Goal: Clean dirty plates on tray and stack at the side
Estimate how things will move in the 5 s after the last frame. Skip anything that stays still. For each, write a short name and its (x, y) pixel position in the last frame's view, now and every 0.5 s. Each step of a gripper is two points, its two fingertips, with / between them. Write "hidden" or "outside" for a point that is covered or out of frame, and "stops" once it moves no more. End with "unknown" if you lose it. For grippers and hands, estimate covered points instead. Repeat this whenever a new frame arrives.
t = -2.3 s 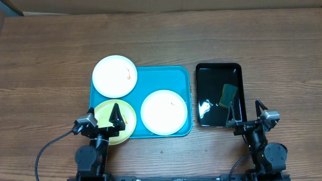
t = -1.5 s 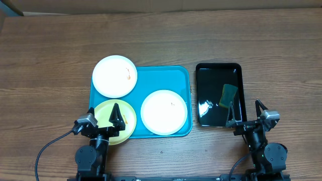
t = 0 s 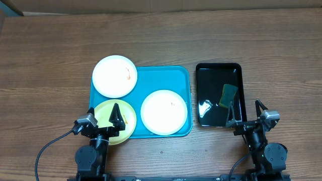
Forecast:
robot's left gripper: (93, 108)/(116, 104) (92, 107)/(115, 103) (94, 108)/(117, 105) (90, 98)/(120, 98) (118, 86)/(138, 83) (138, 110)/(148, 109) (139, 108)/(151, 106) (137, 107)/(146, 105) (141, 110)/(148, 109) (144, 113)/(149, 112) (145, 114)/(147, 114)
robot's right gripper: (232, 104)/(257, 102) (232, 104)/(256, 102) (239, 108)/(266, 107) (233, 95)/(260, 98) (222, 100)/(241, 104) (223, 95)/(241, 100) (219, 97)/(234, 103) (215, 99)/(231, 103) (214, 103)/(231, 107) (220, 99)/(237, 104) (220, 101)/(238, 107)

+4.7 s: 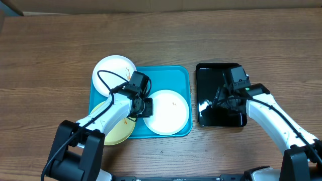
white plate: (166, 112) (168, 112) (169, 109) (170, 106) (171, 103) (169, 104) stops
robot's left gripper: (144, 113)/(149, 112) (145, 113)/(147, 113) (147, 112)/(147, 112) (148, 110)/(148, 110) (149, 109)/(150, 108) (147, 110)/(153, 108) (143, 114)/(149, 112) (140, 113)/(148, 112) stops
robot's right gripper: (221, 99)/(238, 104) (219, 103)/(235, 108) (218, 102)/(235, 108) (221, 111)/(221, 112) (213, 103)/(229, 106) (215, 100)/(234, 105) (215, 97)/(228, 101) (212, 93)/(227, 94) (218, 94)/(219, 94) (213, 99)/(231, 100) (213, 107)/(229, 108)

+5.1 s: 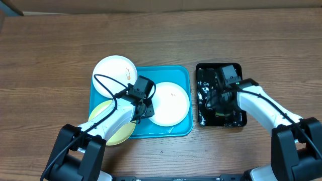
green and yellow sponge: (222, 107) (220, 108) (220, 103) (219, 100) (205, 99) (178, 100) (175, 101) (177, 100) (173, 99) (167, 97) (171, 93)
robot's right gripper: (211, 104)/(229, 104) (216, 103)/(219, 103) (219, 95)/(219, 95) (221, 97)/(222, 97) (197, 95)/(197, 95) (175, 102)/(180, 100) (179, 101)/(182, 100) (182, 99)/(183, 98) (178, 97)/(179, 97) (166, 102)/(166, 102) (173, 92)/(173, 92)

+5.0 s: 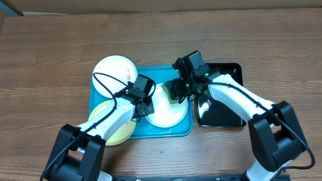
white plate: (166, 105) (166, 105) (165, 107) (165, 106) (165, 106) (164, 103) (155, 89) (154, 86) (166, 82) (153, 75) (131, 65)
green and yellow sponge: (171, 93) (172, 96) (173, 102) (190, 97) (207, 93) (223, 92) (227, 100) (221, 98) stops
robot's left gripper: (143, 110)/(144, 110) (143, 110)/(143, 110) (143, 110)/(143, 110) (143, 110)/(143, 110) (143, 110)/(143, 110) (142, 104)/(142, 104) (132, 84)/(132, 84) (138, 79)/(138, 79) (153, 76)/(153, 76) (153, 76)/(153, 77) (117, 68)/(118, 68)
robot's right gripper: (173, 92)/(173, 92) (175, 96)/(175, 96) (174, 103)/(174, 103) (163, 105)/(163, 105) (181, 90)/(181, 90) (227, 91)/(227, 91) (226, 99)/(233, 101) (218, 96)/(241, 102) stops

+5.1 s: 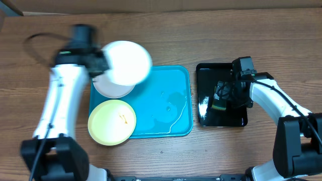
white plate: (126, 63) (58, 73) (56, 79) (65, 80) stops
yellow plate: (112, 122) (112, 122) (112, 122) (112, 122) (112, 122) (112, 122) (113, 120) (116, 116) (133, 111) (155, 103) (158, 103)
robot's left gripper: (100, 68)/(100, 68) (28, 97)/(28, 97) (42, 92)/(42, 92) (48, 104)/(61, 86) (54, 103)/(70, 81) (82, 126)/(95, 115) (86, 125)/(92, 121) (94, 128)/(95, 128) (112, 124)/(115, 122) (134, 114)/(148, 114) (133, 116)/(147, 115)

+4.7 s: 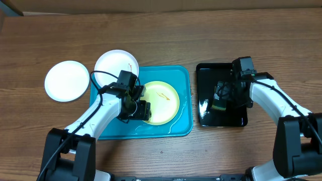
yellow plate: (157, 103) (158, 103) (158, 103) (159, 111) (161, 106) (162, 103) (161, 103) (162, 104) stops
robot's left gripper: (136, 115)/(150, 116) (135, 115)/(145, 114) (135, 115)/(142, 115) (135, 107)/(140, 108) (138, 108)/(139, 108) (138, 107)/(141, 106) (138, 108)/(139, 108) (139, 110)/(140, 110) stops
robot's right gripper: (218, 96)/(241, 102) (218, 96)/(241, 102) (218, 96)/(241, 102) (218, 96)/(241, 102) (218, 96)/(241, 102) (218, 96)/(241, 102) (218, 96)/(241, 102) (218, 94)/(240, 100) (218, 98)/(232, 101) (216, 104)/(228, 105) (222, 95)/(222, 95)

